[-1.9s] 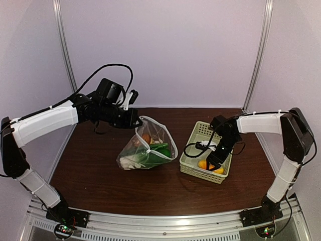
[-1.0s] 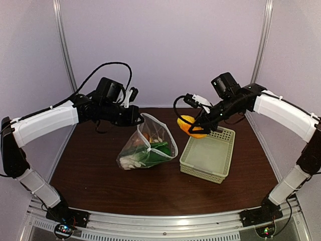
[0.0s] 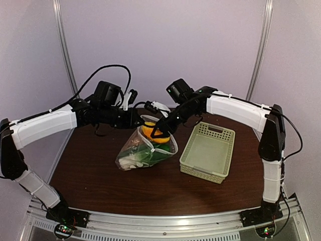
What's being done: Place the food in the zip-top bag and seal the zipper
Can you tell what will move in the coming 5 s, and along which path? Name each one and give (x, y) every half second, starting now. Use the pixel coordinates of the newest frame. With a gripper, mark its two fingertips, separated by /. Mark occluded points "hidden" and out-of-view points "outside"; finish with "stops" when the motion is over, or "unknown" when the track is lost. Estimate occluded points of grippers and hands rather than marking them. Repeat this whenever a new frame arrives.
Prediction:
clear dotted zip-top bag: (147, 146) (146, 147) (146, 147) (149, 144) (153, 140) (156, 138) stops
orange-yellow toy mango: (155, 133) (140, 143) (139, 145) (140, 142) (142, 139) stops
robot's left gripper: (144, 123)/(144, 123) (143, 124)/(143, 124) (143, 124)/(143, 124) (141, 123)/(141, 123) (119, 113)/(126, 116) (118, 128)/(129, 135) (127, 120)/(135, 126) (137, 124)/(140, 128) (139, 125)/(140, 125) (137, 127)/(137, 128) (137, 126)/(137, 127)
robot's right gripper: (153, 137)/(158, 130) (158, 131)/(164, 123) (167, 134)/(173, 128) (168, 135)/(169, 135) (163, 130)/(163, 130) (166, 123)/(166, 123) (167, 123)/(167, 124) (168, 123)/(168, 124) (171, 120)/(173, 121) (188, 122)/(190, 115) (179, 124)/(179, 116)

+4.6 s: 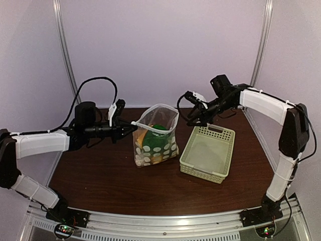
robot's left gripper: (136, 127)/(137, 128) (137, 126)/(137, 127) (136, 125)/(137, 126) (131, 124)/(131, 125) (132, 125)/(132, 126) (132, 125)/(133, 126) (129, 122)/(132, 126) (135, 127)/(138, 132) (138, 126)/(139, 128) (135, 122)/(135, 122) (133, 127)/(133, 127)
robot's right gripper: (188, 125)/(189, 117) (177, 124)/(177, 116) (177, 119)/(177, 119) (187, 122)/(187, 122) (189, 124)/(189, 115) (178, 120)/(177, 114) (182, 119)/(182, 119) (184, 121)/(184, 121) (184, 121)/(184, 121) (187, 118)/(187, 118) (189, 127)/(188, 124)

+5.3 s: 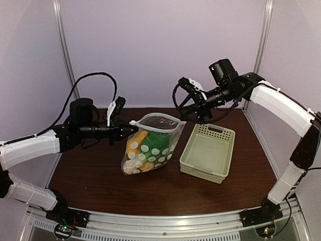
clear dotted zip-top bag: (151, 143) (151, 146) (150, 146) (150, 146) (150, 146) (150, 146) (149, 146) (148, 148) (153, 147) (156, 146) (157, 148)
orange-yellow toy mango: (136, 142) (136, 144) (135, 144) (135, 143) (135, 143) (135, 143) (134, 144) (133, 144) (138, 143) (140, 144) (142, 145)
robot's right gripper: (180, 119)/(179, 109) (144, 121)/(143, 111) (136, 124)/(136, 116) (134, 126)/(134, 121) (132, 124)/(132, 120) (133, 124)/(133, 122) (133, 123)/(133, 122) (143, 122)/(143, 121) (168, 125)/(168, 124) (181, 125)/(181, 124) (188, 127)/(188, 126)

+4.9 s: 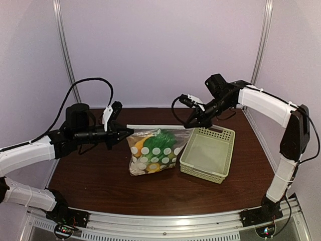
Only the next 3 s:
clear dotted zip-top bag: (156, 148) (157, 148) (158, 144) (154, 135) (148, 152) (148, 157) (148, 157)
orange-yellow toy mango: (141, 145) (142, 145) (142, 143) (142, 133) (138, 147) (136, 152) (136, 152)
robot's left gripper: (133, 131)/(133, 131) (134, 131)/(134, 131) (133, 131)/(133, 131) (135, 112)/(135, 112) (122, 130)/(126, 136) (104, 113)/(114, 119) (92, 105)/(110, 110)
robot's right gripper: (187, 127)/(187, 126) (191, 128)/(191, 127) (192, 127)/(192, 127) (180, 106)/(180, 105) (176, 159)/(175, 153) (200, 117)/(204, 105) (234, 97)/(252, 94)

